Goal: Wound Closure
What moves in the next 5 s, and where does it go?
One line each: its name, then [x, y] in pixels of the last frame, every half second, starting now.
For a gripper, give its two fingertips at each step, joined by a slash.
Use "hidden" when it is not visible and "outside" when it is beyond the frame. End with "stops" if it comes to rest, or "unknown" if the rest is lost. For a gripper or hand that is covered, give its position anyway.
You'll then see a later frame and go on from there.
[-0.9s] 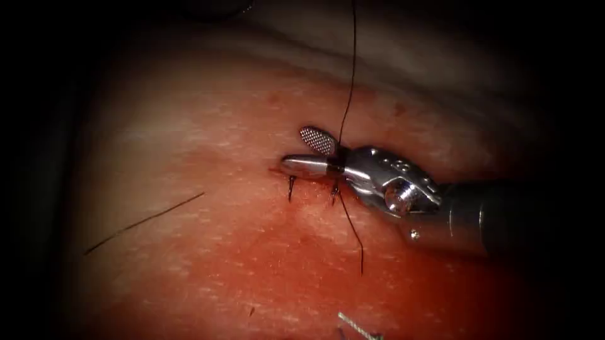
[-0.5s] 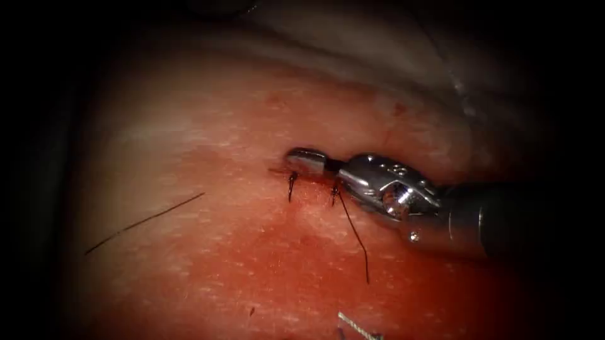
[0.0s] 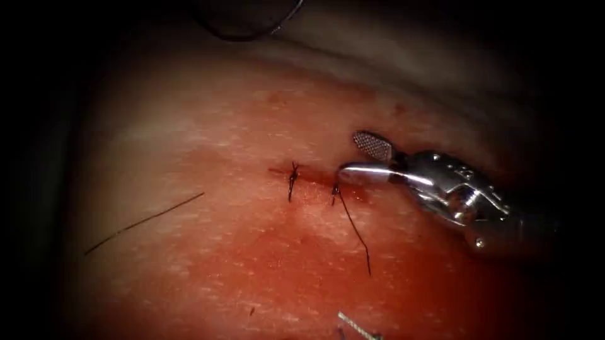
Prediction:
curved suture needle with thread: [248, 28] [288, 97] [289, 106] [291, 114] [291, 119] stops
short black suture piece: [359, 238] [359, 238] [359, 238] [359, 238] [359, 238] [361, 237] [358, 238] [330, 213] [309, 194] stops
left gripper: outside [373, 70]/[370, 77] [353, 102]/[347, 125] [333, 135]/[325, 173] [347, 196]/[334, 245] [402, 251]/[380, 293] [388, 248]/[380, 267] [352, 216]/[347, 228] [326, 194]/[321, 206] [326, 195]/[321, 206] [326, 199]/[321, 211]
right gripper: [355, 136]/[338, 170] [451, 152]/[441, 182] outside outside [490, 92]/[464, 135] [454, 95]/[426, 141] [445, 98]/[417, 145] [393, 126]/[373, 178] [335, 150]/[323, 204] [294, 163]/[283, 215] [278, 166]/[267, 216]

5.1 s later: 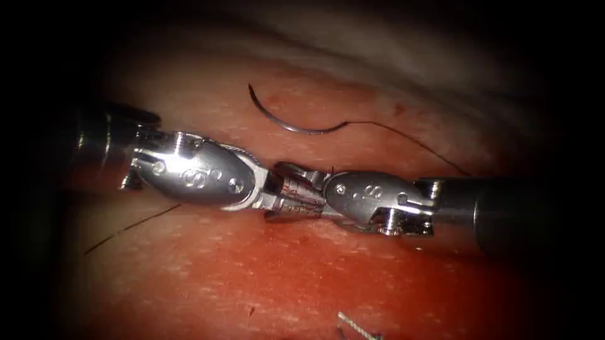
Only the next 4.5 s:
short black suture piece: [306, 195] [304, 196] [237, 229] [215, 240] [200, 240] stops
long black suture piece: [144, 222] [144, 222] [144, 222] [144, 222] [130, 215] [199, 127] [208, 114] [151, 107] [141, 113] [141, 113]
left gripper: [325, 200]/[320, 212] [325, 201]/[321, 212] [258, 229]/[254, 238] [239, 232]/[233, 271] [141, 224]/[133, 266] [179, 141]/[178, 192] [207, 122]/[212, 159] [181, 174]/[178, 180] [146, 127]/[142, 158] [240, 145]/[236, 195]
right gripper: [276, 166]/[265, 216] [277, 189]/[274, 200] [340, 178]/[336, 238] [408, 183]/[406, 243] [405, 186]/[402, 244] [399, 159]/[392, 222] [384, 154]/[375, 219] [381, 161]/[372, 225] [381, 161]/[372, 226] [381, 166]/[374, 230]

